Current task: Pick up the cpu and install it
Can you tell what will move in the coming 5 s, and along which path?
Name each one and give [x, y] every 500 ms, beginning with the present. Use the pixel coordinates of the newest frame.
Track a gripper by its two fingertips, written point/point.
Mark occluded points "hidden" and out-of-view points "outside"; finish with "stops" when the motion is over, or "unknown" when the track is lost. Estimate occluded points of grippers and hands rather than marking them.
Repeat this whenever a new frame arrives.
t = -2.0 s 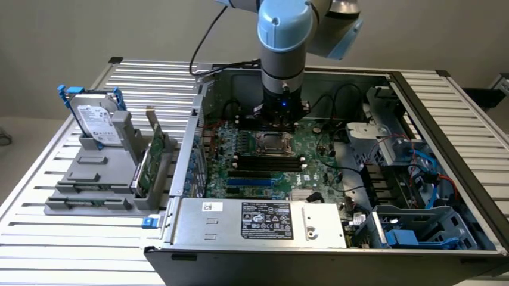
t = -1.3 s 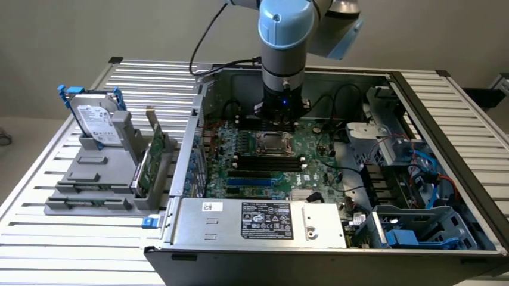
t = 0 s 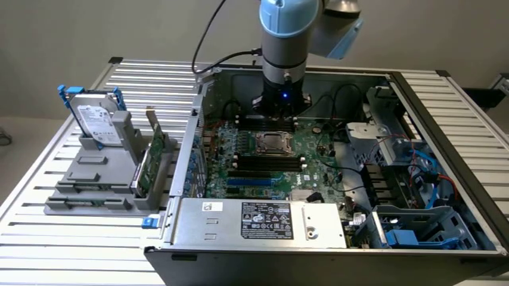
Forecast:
gripper: [280, 123]/[280, 123] [279, 124]/[278, 124] [277, 124]/[277, 124] [276, 124]/[275, 124] [274, 125]/[274, 125] [274, 126]/[274, 126] [274, 131]/[274, 131] [273, 135]/[273, 135] [271, 138]/[271, 138] [265, 139]/[264, 139] [263, 140]/[263, 140]

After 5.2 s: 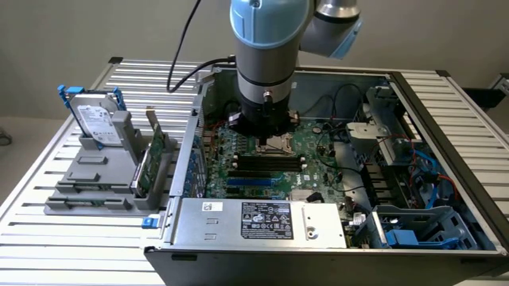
gripper: [263, 141]/[263, 141] [262, 142]/[262, 142] [261, 142]/[261, 142] [261, 143]/[260, 143] [260, 143]/[260, 143] [260, 144]/[260, 144] [259, 144]/[258, 144] [257, 145]/[257, 145] [256, 146]/[256, 146] stops

